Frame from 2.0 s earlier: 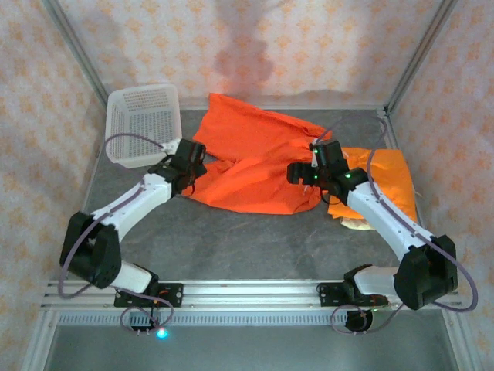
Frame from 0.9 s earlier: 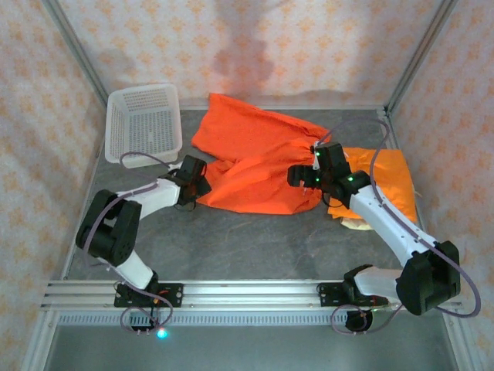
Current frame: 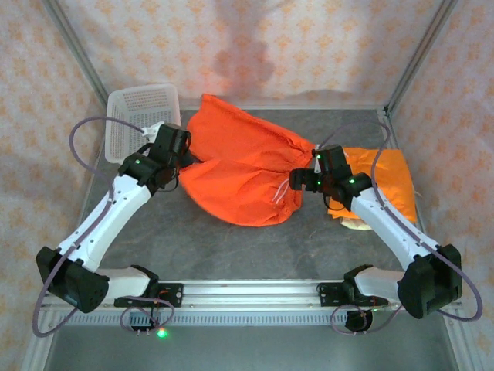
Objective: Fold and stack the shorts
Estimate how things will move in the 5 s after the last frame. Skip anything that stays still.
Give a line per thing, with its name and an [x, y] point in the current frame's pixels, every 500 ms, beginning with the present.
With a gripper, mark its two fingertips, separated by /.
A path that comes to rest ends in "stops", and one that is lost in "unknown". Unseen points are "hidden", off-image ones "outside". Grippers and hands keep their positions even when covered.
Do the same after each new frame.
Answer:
red-orange drawstring shorts: [242, 163] [240, 168] [240, 168] [238, 166] [237, 165] [238, 164] [240, 164] [241, 170] [243, 175] stops
robot's left gripper: [169, 157]/[182, 151] [154, 181]/[183, 168] [154, 199]/[180, 184] [151, 210]/[174, 191] [164, 222]/[183, 207] [174, 201]/[174, 201] [148, 193]/[158, 188] [150, 224]/[172, 209] [169, 222]/[180, 215] [167, 179]/[167, 179] [142, 204]/[168, 187]
robot's right gripper: [295, 178]/[322, 178] [289, 197]/[313, 199] [286, 206]/[299, 208] [296, 178]/[296, 178] [298, 174]/[298, 174] [300, 176]/[300, 177] [310, 187]/[310, 187] [314, 198]/[314, 198] stops

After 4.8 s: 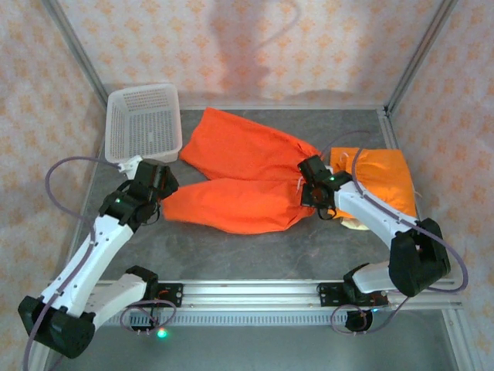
robot's left gripper: [141, 191]/[165, 177] [153, 228]/[177, 212] [171, 220]/[183, 213] [166, 176]/[170, 174] [149, 197]/[175, 181] [162, 232]/[183, 216] [179, 215]/[184, 211] [178, 201]/[178, 201] [168, 183]/[168, 183] [176, 178]/[176, 178] [179, 171]/[191, 165]

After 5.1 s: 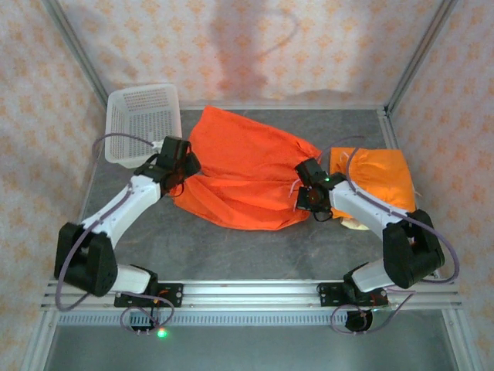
robot's left gripper: [176, 170]/[192, 162] [166, 202]/[187, 184] [174, 218]/[189, 204] [180, 212]/[191, 204] [178, 194]/[178, 194] [158, 179]/[158, 179] [171, 202]/[179, 197] [177, 206]/[188, 200] [184, 200]/[190, 197] [185, 190]/[185, 190] [165, 177]/[165, 177]

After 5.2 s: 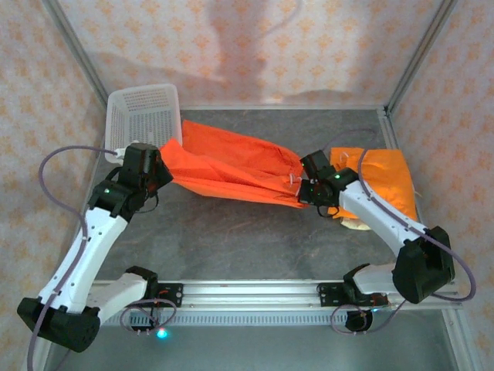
red-orange drawstring shorts: [232, 166] [228, 164] [237, 160] [239, 158] [238, 157] [238, 156] [238, 156] [236, 158] [241, 163] [247, 169] [250, 172]
robot's left gripper: [158, 170]/[158, 170] [154, 155]/[154, 155] [181, 135]/[181, 135] [198, 124]/[207, 121] [185, 134]/[205, 124] [187, 154]/[207, 145] [177, 153]/[202, 140] [170, 157]/[194, 142] [174, 166]/[199, 152] [180, 169]/[205, 156] [201, 142]/[224, 132]
robot's right gripper: [310, 196]/[310, 196] [311, 186]/[312, 186] [316, 171]/[318, 172] [307, 151]/[324, 161] [296, 138]/[314, 153] [296, 149]/[319, 160] [305, 151]/[312, 155] [302, 161]/[302, 161] [307, 222]/[307, 222] [309, 211]/[310, 212] [316, 210]/[317, 210]

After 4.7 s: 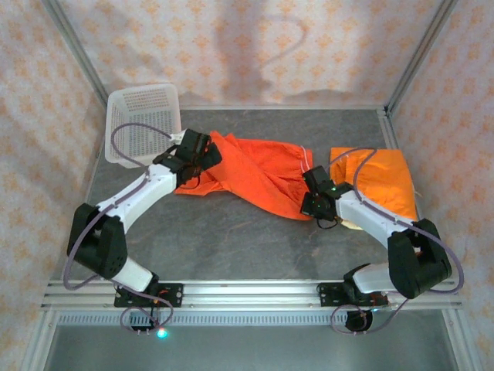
red-orange drawstring shorts: [250, 172] [250, 172] [251, 172] [242, 182] [241, 194] [242, 196] [249, 189] [255, 184] stops
robot's left gripper: [187, 166]/[212, 153] [209, 141]/[229, 135] [220, 139]/[220, 139] [170, 173]/[171, 173] [145, 187]/[172, 170] [204, 145]/[229, 135] [188, 151]/[211, 142] [181, 153]/[205, 144] [176, 192]/[195, 185] [181, 199]/[192, 196] [185, 203]/[185, 203]
robot's right gripper: [312, 210]/[313, 210] [316, 211]/[317, 211] [316, 208]/[317, 209] [312, 200]/[314, 201] [301, 188]/[323, 195] [274, 157]/[296, 166] [289, 150]/[307, 163] [295, 148]/[312, 162] [292, 145]/[310, 158] [282, 148]/[302, 161] [283, 153]/[303, 165]

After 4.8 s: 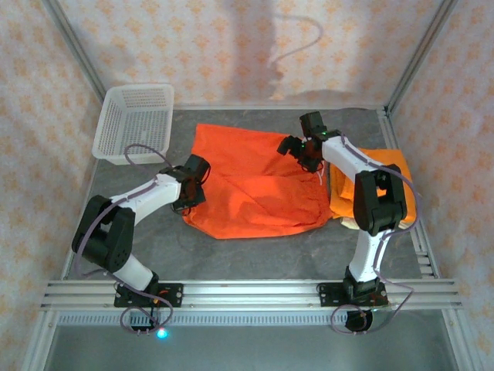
red-orange drawstring shorts: [255, 183] [250, 188] [247, 191] [247, 191] [248, 190] [247, 185] [242, 179] [237, 172] [237, 167] [246, 163] [252, 161]
robot's left gripper: [189, 201]/[189, 201] [172, 215]/[172, 215] [157, 241]/[165, 235] [164, 244]/[177, 234] [176, 240]/[177, 239] [174, 228]/[174, 228] [172, 227]/[172, 227] [155, 192]/[155, 192] [166, 146]/[166, 146] [193, 114]/[195, 114] [187, 125]/[213, 115]
robot's right gripper: [283, 153]/[302, 165] [284, 164]/[303, 175] [283, 159]/[302, 172] [285, 149]/[305, 162] [302, 176]/[324, 188] [310, 213]/[328, 223] [313, 214]/[320, 219] [316, 186]/[317, 186] [313, 161]/[314, 161] [320, 156]/[325, 160] [314, 137]/[331, 154]

